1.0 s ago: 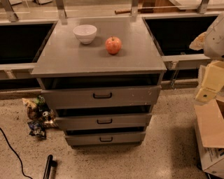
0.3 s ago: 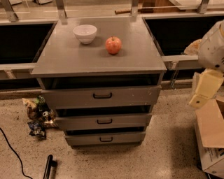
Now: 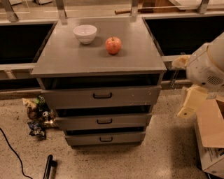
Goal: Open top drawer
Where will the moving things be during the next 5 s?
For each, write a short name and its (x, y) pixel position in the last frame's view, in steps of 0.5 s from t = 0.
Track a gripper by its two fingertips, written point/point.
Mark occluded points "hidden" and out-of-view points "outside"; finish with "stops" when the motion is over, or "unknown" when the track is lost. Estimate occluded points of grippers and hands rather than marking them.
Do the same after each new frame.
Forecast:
grey drawer with black handle: (101, 93) (101, 93) (101, 93) (101, 93) (101, 93) (101, 93) (101, 93) (101, 94) (101, 95) (101, 99) (101, 98)
robot gripper with yellow fingers: (172, 64)/(180, 117) (163, 75)/(171, 125) (160, 78)/(168, 127) (146, 85)/(155, 127) (137, 88)/(145, 126) (136, 85)/(142, 119) (135, 85)/(139, 114) (134, 87)/(136, 108) (133, 88)/(134, 103) (134, 95)/(135, 107) (134, 94)/(135, 106)

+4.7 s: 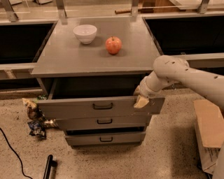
grey drawer with black handle: (101, 98) (101, 98) (101, 98) (101, 98) (101, 98) (101, 98) (101, 99) (101, 101) (101, 104) (101, 107) (101, 107)
robot gripper with yellow fingers: (134, 94)/(135, 107) (133, 94)/(134, 106) (133, 93)/(134, 108) (132, 92)/(135, 111) (131, 91)/(137, 116) (130, 90)/(139, 122) (131, 94)/(138, 125) (131, 100)/(136, 124) (132, 105)/(134, 115) (133, 111)/(135, 120) (133, 111)/(135, 120)

